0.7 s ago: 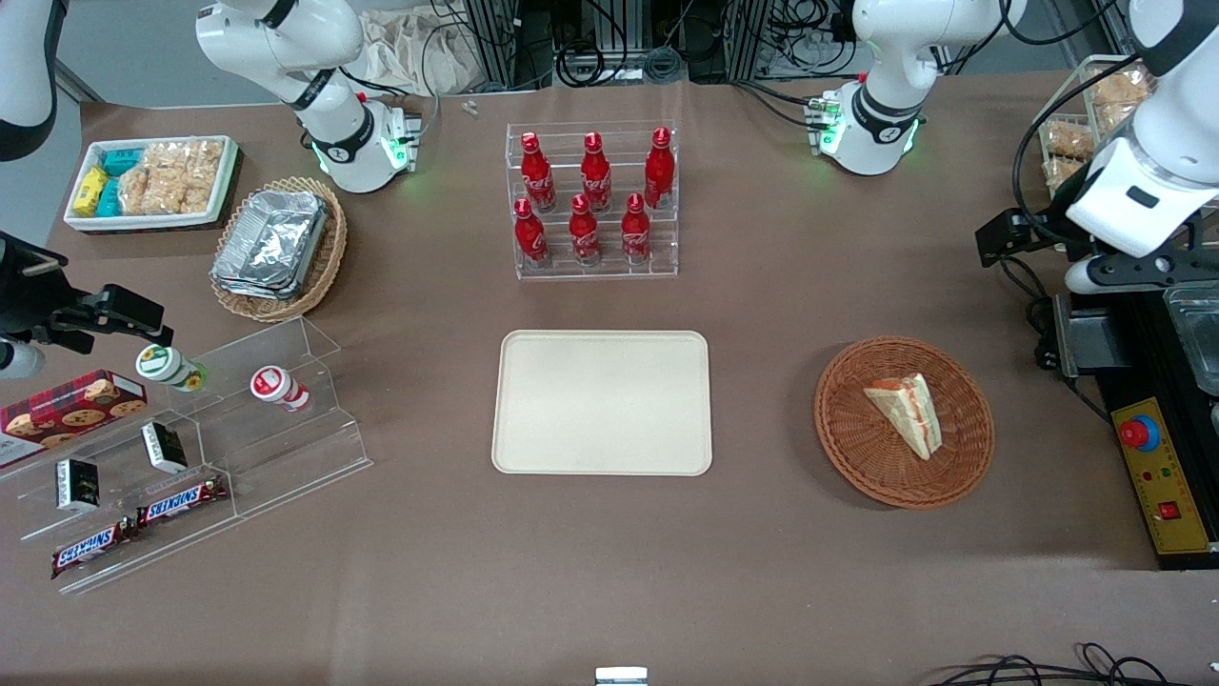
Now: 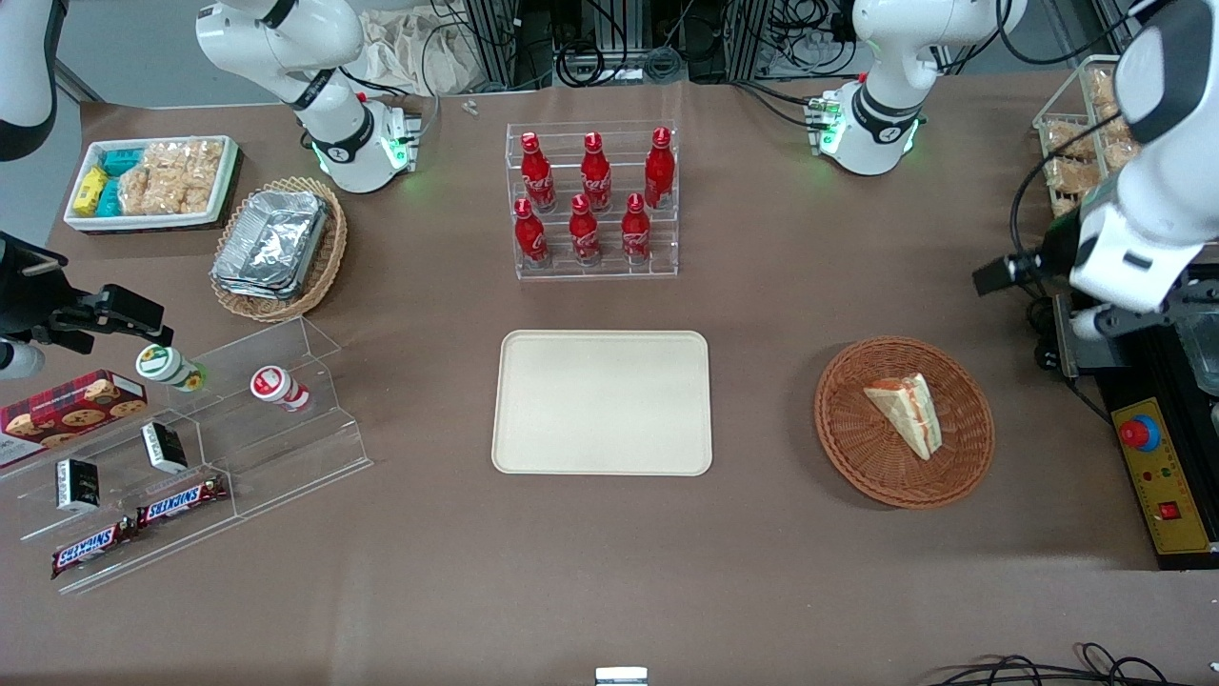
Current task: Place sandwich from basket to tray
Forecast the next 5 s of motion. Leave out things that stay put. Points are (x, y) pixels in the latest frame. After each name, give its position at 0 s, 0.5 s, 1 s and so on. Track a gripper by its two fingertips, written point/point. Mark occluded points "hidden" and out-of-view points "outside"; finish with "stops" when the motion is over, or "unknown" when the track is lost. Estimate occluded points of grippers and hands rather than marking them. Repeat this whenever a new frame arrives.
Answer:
wrapped triangular sandwich: (907, 414) (907, 414) (910, 413) (915, 413) (920, 412) (885, 407) (821, 400) (757, 392) (708, 396) (687, 404) (684, 406)
robot gripper: (1078, 343)/(1097, 343) (1017, 392)/(1040, 396) (983, 414)/(1008, 420) (970, 415)/(995, 421) (956, 417)/(983, 423) (908, 412)/(935, 417) (835, 401)/(861, 406) (761, 391)/(786, 395) (700, 398)/(726, 400) (674, 406)/(700, 408) (705, 383)/(736, 387)

